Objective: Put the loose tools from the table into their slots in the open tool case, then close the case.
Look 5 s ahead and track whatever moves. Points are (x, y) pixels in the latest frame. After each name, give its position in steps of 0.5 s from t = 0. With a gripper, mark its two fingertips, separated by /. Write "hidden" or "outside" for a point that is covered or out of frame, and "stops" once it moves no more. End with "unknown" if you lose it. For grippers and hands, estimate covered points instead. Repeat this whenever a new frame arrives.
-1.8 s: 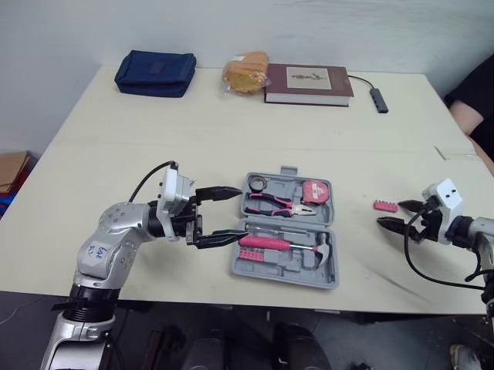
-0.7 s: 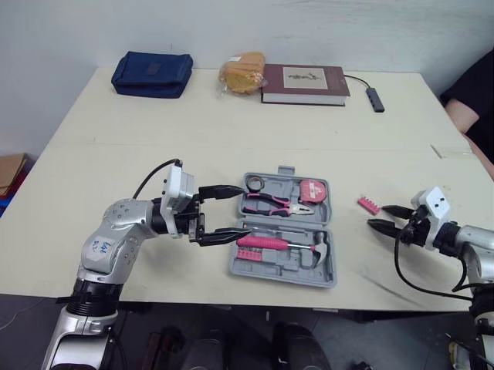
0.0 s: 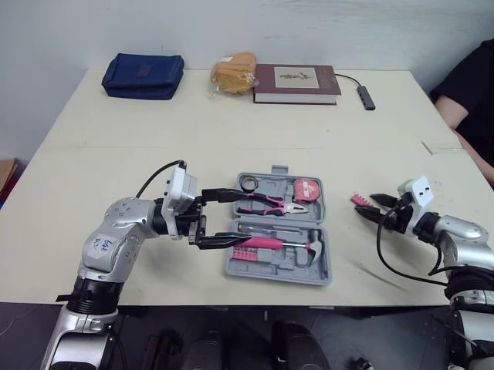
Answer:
pink bit holder: (362, 202) (364, 204) (320, 234) (297, 258) (295, 258) (291, 257) stops
left gripper: (249, 195)/(252, 237) (250, 197)/(251, 240) (250, 218)/(241, 267) (241, 221)/(234, 268) (239, 222)/(233, 267) (236, 223)/(232, 267) (235, 223)/(232, 267) (235, 223)/(232, 267) (235, 223)/(232, 267) (214, 222)/(215, 262) (163, 220)/(172, 254)
right gripper: (370, 196)/(354, 208) (366, 201)/(358, 209) (322, 226)/(318, 242) (297, 251)/(295, 266) (297, 251)/(293, 265) (293, 250)/(289, 263) (288, 249)/(284, 263) (301, 243)/(297, 263) (300, 250)/(298, 261) (319, 255)/(315, 263) (377, 255)/(362, 273)

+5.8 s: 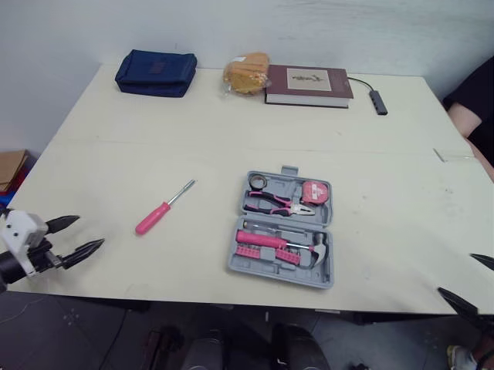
pink-handled screwdriver: (163, 209) (163, 209) (163, 207) (181, 213) (221, 233) (262, 253) (277, 263) (277, 265) stops
left gripper: (80, 217)/(105, 240) (103, 211)/(128, 230) (145, 208)/(162, 222) (171, 214)/(179, 222) (210, 229)/(214, 241) (249, 244)/(249, 259) (266, 254)/(265, 267) (271, 259)/(269, 269) (274, 263)/(272, 270) (275, 263)/(273, 268) (258, 224)/(257, 229)
right gripper: (469, 254)/(438, 288) (446, 227)/(418, 262) (365, 221)/(350, 269) (356, 234)/(343, 282) (364, 237)/(348, 285) (372, 241)/(353, 288) (375, 243)/(355, 289) (375, 244)/(354, 290) (375, 247)/(353, 291) (377, 256)/(354, 298) (372, 250)/(361, 267)

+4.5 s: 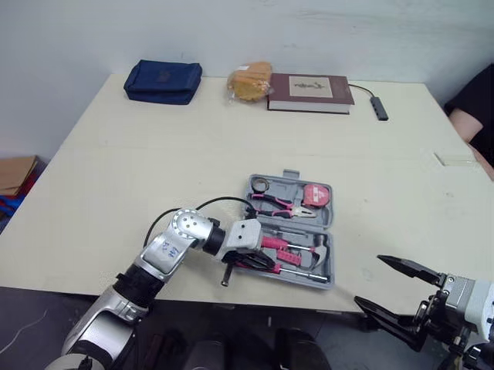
pink bit holder: (290, 257) (290, 257) (292, 256) (292, 259) (291, 265) (290, 269) (289, 268) (287, 267) (288, 259) (289, 249) (289, 238)
pink-handled screwdriver: (276, 268) (276, 268) (278, 268) (278, 272) (278, 277) (278, 282) (277, 281) (274, 281) (276, 272) (277, 261) (277, 249)
grey plastic tool case: (287, 230) (287, 230) (288, 230) (288, 232) (287, 236) (285, 240) (284, 238) (282, 238) (283, 229) (286, 218) (290, 212)
left gripper: (275, 263)/(273, 268) (258, 224)/(257, 229) (248, 210)/(248, 214) (237, 208)/(239, 216) (222, 202)/(227, 217) (212, 196)/(221, 216) (222, 189)/(238, 207) (238, 200)/(247, 208) (244, 198)/(250, 198) (247, 189)/(251, 187) (237, 178)/(243, 186)
right gripper: (377, 256)/(354, 298) (372, 250)/(361, 267) (351, 240)/(348, 245) (345, 236)/(343, 242) (357, 238)/(351, 247) (361, 235)/(354, 245) (334, 210)/(331, 215) (322, 215)/(325, 219) (322, 207)/(326, 211) (327, 196)/(329, 200) (345, 197)/(338, 202)

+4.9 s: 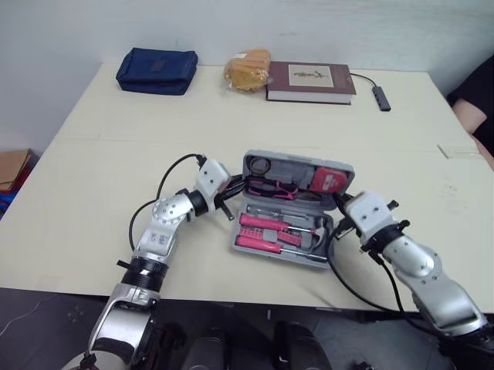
grey plastic tool case: (290, 210) (287, 223) (285, 233) (285, 233) (291, 240) (291, 240) (289, 238) stops
left gripper: (245, 177)/(249, 182) (204, 186)/(216, 203) (184, 190)/(200, 213) (248, 185)/(252, 191) (261, 202)/(263, 205) (268, 207)/(270, 211) (277, 209)/(278, 213) (294, 226)/(293, 230) (303, 234)/(301, 237) (305, 236)/(304, 239) (305, 239)/(304, 242)
right gripper: (339, 193)/(333, 195) (372, 215)/(354, 231) (388, 243)/(363, 265) (322, 273)/(316, 279) (312, 276)/(310, 280) (331, 266)/(328, 270) (353, 254)/(350, 258) (340, 252)/(337, 255) (320, 254)/(318, 258) (320, 258)/(318, 262) (317, 255)/(314, 259)

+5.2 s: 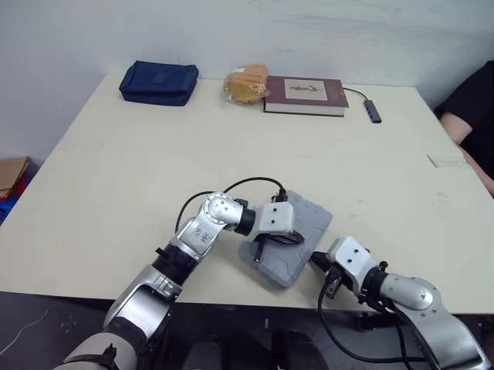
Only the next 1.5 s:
left gripper: (304, 238)/(303, 241) (292, 231)/(291, 234) (237, 215)/(240, 230) (178, 203)/(187, 234)
right gripper: (313, 252)/(310, 256) (319, 250)/(317, 254) (365, 243)/(357, 262) (408, 228)/(391, 270)

